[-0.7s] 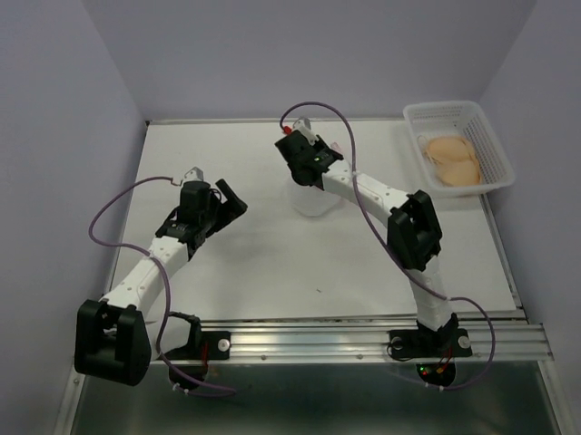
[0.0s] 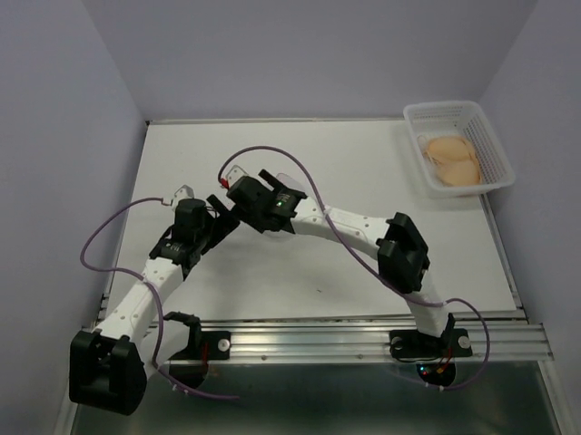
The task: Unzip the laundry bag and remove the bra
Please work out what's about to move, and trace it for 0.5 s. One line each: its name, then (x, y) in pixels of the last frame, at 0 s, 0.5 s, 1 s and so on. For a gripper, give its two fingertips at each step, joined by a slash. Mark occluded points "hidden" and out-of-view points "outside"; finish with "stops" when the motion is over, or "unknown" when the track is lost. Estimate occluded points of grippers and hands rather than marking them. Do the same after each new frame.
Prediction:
robot's left gripper: (215, 236)/(237, 218) (206, 228)/(226, 208)
robot's right gripper: (261, 216)/(279, 193) (320, 166)/(351, 161)

